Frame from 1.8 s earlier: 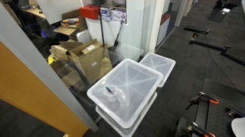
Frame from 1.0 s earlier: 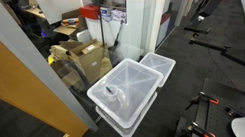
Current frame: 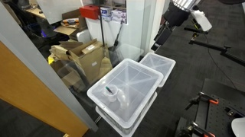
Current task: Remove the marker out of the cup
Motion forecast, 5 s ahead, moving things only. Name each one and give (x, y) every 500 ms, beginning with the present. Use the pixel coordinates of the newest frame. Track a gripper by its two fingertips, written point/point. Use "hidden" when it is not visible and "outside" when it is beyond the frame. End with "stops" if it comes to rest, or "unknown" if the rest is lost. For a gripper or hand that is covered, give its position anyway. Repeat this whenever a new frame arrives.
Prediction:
gripper: (155, 40)/(153, 49) (144, 52)/(142, 62) (136, 63)/(134, 74) (130, 68)/(128, 79) (125, 73)/(122, 84) (122, 75)/(120, 86) (123, 76)/(121, 87) (122, 80)/(120, 89) (118, 79)/(115, 88) (114, 81)/(112, 89) (111, 83)/(109, 89)

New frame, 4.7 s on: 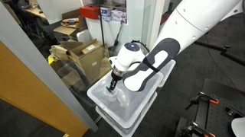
gripper: (113, 82)/(111, 89) (111, 83)/(109, 89) (110, 85)/(109, 90) (110, 86)/(109, 91) (110, 88)/(108, 92) (110, 87)/(108, 91) (109, 89)/(108, 91) (108, 89)/(107, 91) (107, 91)/(106, 93) (106, 89)/(105, 91) (105, 87)/(105, 89)

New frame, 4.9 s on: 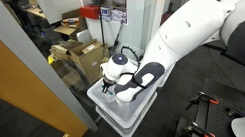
marker with teal cap: (107, 90) (107, 88) (110, 81) (113, 73) (118, 66) (123, 62) (128, 62) (132, 61) (133, 61) (133, 64) (133, 70)
gripper: (105, 87)/(105, 89) (104, 84)/(104, 86) (104, 81)/(103, 83) (109, 71)/(108, 73) (116, 61)/(115, 63) (124, 57)/(122, 59) (131, 55)/(129, 56) (135, 55)/(133, 56) (133, 57)/(132, 58) (136, 57)/(134, 57) (137, 59)/(135, 59)

